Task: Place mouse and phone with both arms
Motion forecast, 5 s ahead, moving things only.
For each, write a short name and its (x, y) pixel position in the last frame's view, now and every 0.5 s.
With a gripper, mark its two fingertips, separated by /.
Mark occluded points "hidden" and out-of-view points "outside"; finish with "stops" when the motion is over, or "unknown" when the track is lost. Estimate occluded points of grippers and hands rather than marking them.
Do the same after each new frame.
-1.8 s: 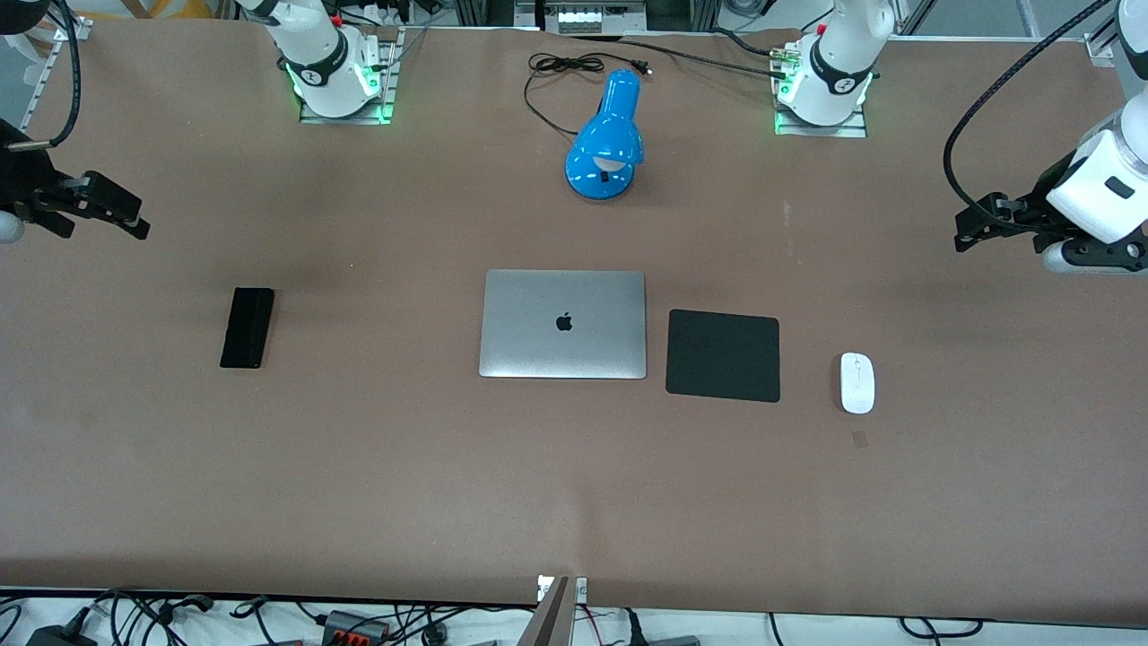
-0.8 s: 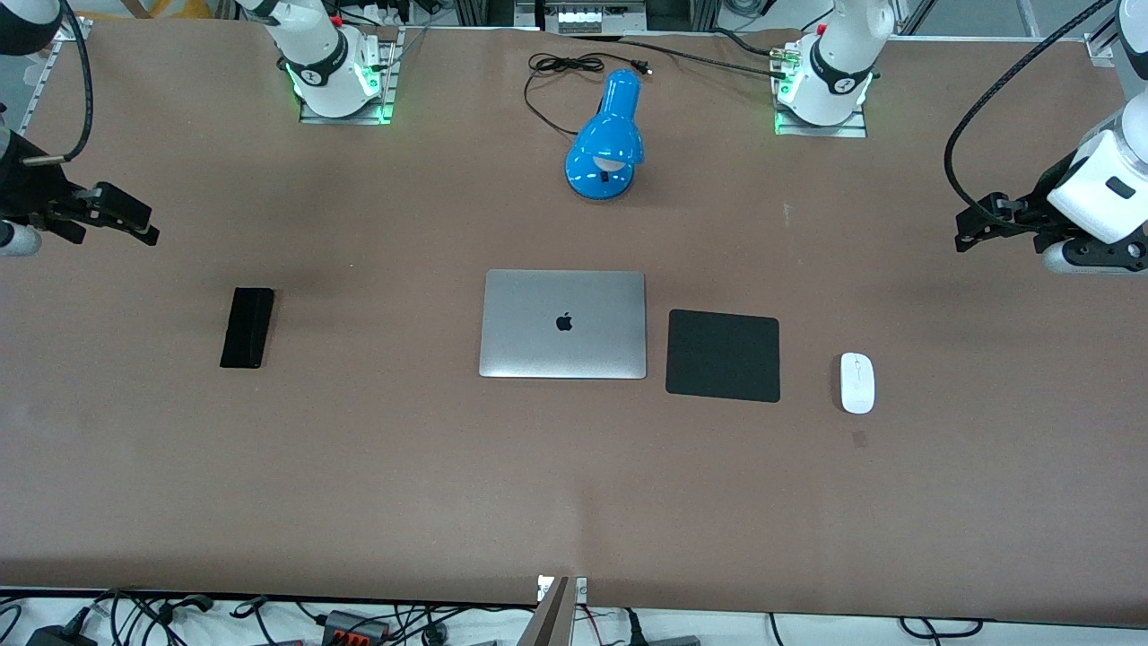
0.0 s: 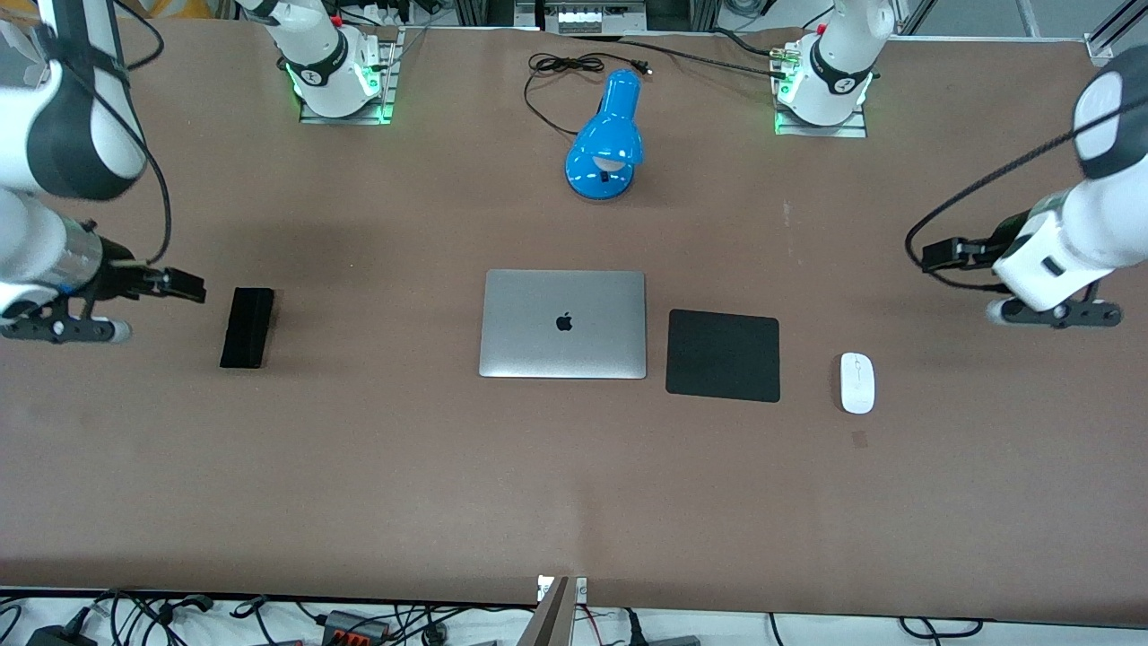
black phone: (248, 327) (248, 327) (248, 327) (248, 327) (248, 327) (248, 327) (246, 324) (245, 321) (244, 318) (317, 327) (384, 335)
white computer mouse: (857, 382) (857, 382) (857, 382) (857, 382) (857, 382) (857, 382) (820, 368) (783, 355) (746, 341) stops
robot's left gripper: (926, 266)/(990, 268) (871, 339)/(923, 342) (849, 374)/(900, 378) (834, 379)/(881, 384) (836, 376)/(884, 382) (840, 380)/(888, 385) (845, 384)/(875, 387) (786, 360)/(816, 367) (729, 342)/(759, 346) (724, 345)/(754, 348) (723, 347)/(770, 349)
robot's right gripper: (141, 294)/(200, 297) (190, 317)/(239, 322) (217, 314)/(261, 319) (221, 321)/(265, 326) (222, 330)/(265, 333) (224, 331)/(268, 334) (225, 331)/(268, 334) (228, 332)/(264, 334) (224, 323)/(260, 324) (267, 338)/(306, 336) (375, 343)/(413, 341)

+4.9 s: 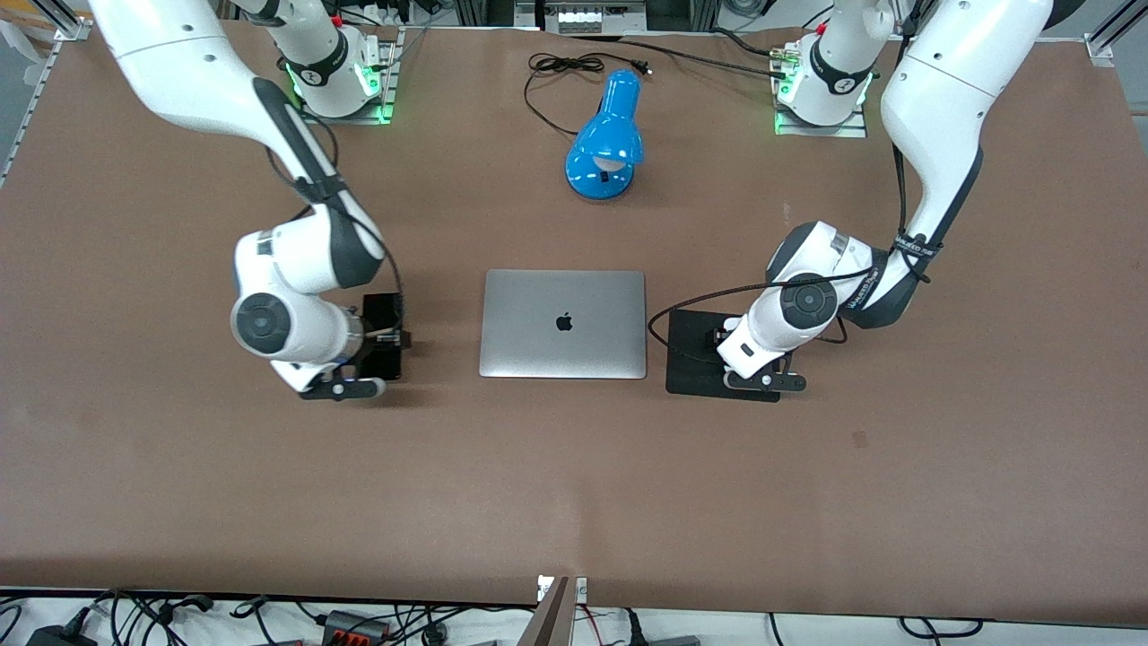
black phone: (380, 336) (405, 334) (430, 333) (443, 331) stops
robot's left gripper: (719, 346)/(766, 348) (784, 346)/(838, 343) (902, 280)/(969, 272) (916, 252)/(986, 252) (923, 241)/(994, 238) (946, 243)/(1016, 239) stops
robot's right gripper: (363, 344)/(401, 343) (404, 336)/(441, 336) (419, 337)/(456, 338) (423, 337)/(460, 337) (417, 341)/(462, 342) (359, 336)/(412, 340) (226, 311)/(288, 319) (80, 304)/(150, 308) (41, 285)/(116, 286) (67, 251)/(138, 251) (77, 244)/(147, 242)

